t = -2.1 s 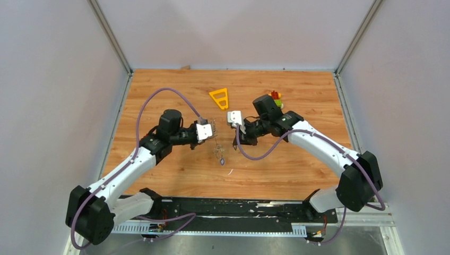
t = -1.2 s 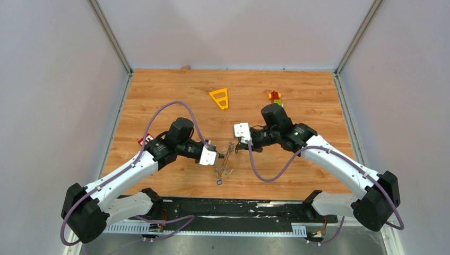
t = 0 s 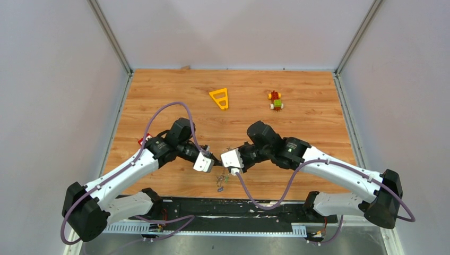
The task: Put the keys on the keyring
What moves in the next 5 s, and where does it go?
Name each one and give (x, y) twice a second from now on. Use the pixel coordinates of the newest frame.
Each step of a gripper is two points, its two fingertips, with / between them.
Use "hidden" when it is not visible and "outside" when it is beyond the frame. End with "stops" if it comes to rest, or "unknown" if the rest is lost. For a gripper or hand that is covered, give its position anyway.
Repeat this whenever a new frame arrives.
metal keyring with keys and tags: (224, 171) (224, 171) (224, 171) (224, 170) (225, 169) (225, 167) (226, 161) (227, 152) stops
left gripper: (224, 163)/(223, 166) (224, 163)/(223, 166) (224, 163)/(223, 165) (224, 163)/(223, 165) (224, 162)/(223, 164) (225, 160)/(224, 162) (225, 153)/(225, 155) (226, 146)/(226, 147) stops
right gripper: (226, 163)/(226, 166) (224, 164)/(225, 166) (224, 164)/(225, 166) (224, 164)/(225, 166) (225, 164)/(225, 166) (225, 163)/(226, 165) (226, 158)/(226, 160) (226, 150)/(226, 152) (225, 146)/(225, 148) stops

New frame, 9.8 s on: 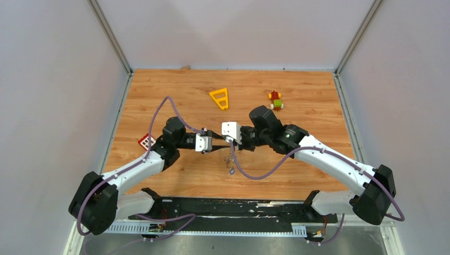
right gripper: (230, 142)/(230, 144) (230, 142)/(230, 144) (230, 142)/(230, 144) (233, 141)/(233, 148) (235, 141)/(235, 151) (234, 142)/(235, 152) (233, 144)/(233, 153) (233, 147)/(232, 153) (233, 148)/(232, 154) (234, 149)/(234, 156) (236, 141)/(237, 150)

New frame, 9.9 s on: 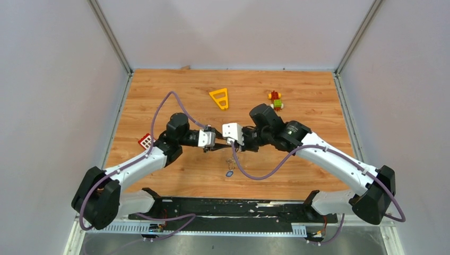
metal keyring with keys and tags: (232, 155) (233, 155) (233, 155) (234, 154) (234, 154) (234, 152) (234, 152) (233, 152) (232, 148) stops

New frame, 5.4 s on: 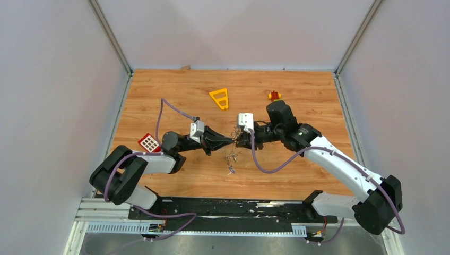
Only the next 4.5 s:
left gripper: (234, 140)/(234, 142) (234, 141)/(234, 143) (235, 142)/(235, 144) (235, 143)/(235, 145) (235, 143)/(235, 145) (235, 142)/(235, 145) (235, 141)/(235, 146) (235, 140)/(235, 146) (228, 132)/(228, 144) (229, 135)/(229, 144)

